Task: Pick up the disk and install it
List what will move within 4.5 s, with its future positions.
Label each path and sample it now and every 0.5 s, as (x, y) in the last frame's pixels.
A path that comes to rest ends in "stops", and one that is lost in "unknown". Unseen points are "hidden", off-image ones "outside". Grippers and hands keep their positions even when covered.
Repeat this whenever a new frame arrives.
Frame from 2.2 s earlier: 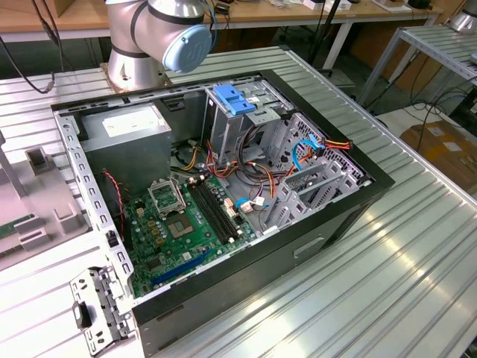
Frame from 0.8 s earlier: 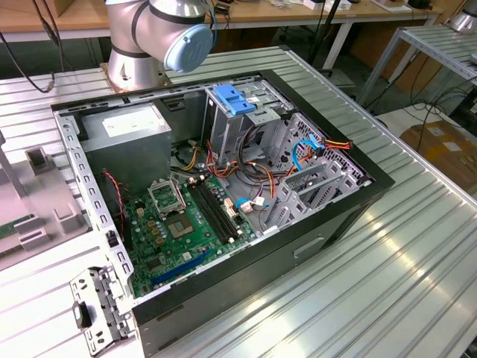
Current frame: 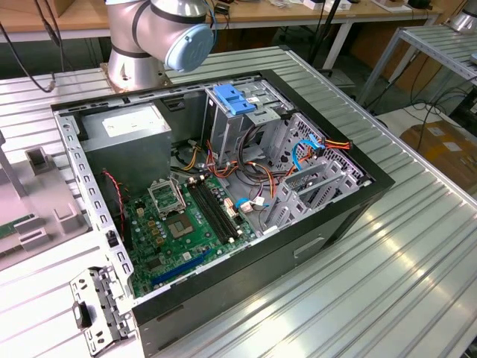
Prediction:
hard disk in blue caddy: hidden hidden hidden hidden hidden (1, 85) (3, 80) (6, 71) (9, 61) (14, 53)

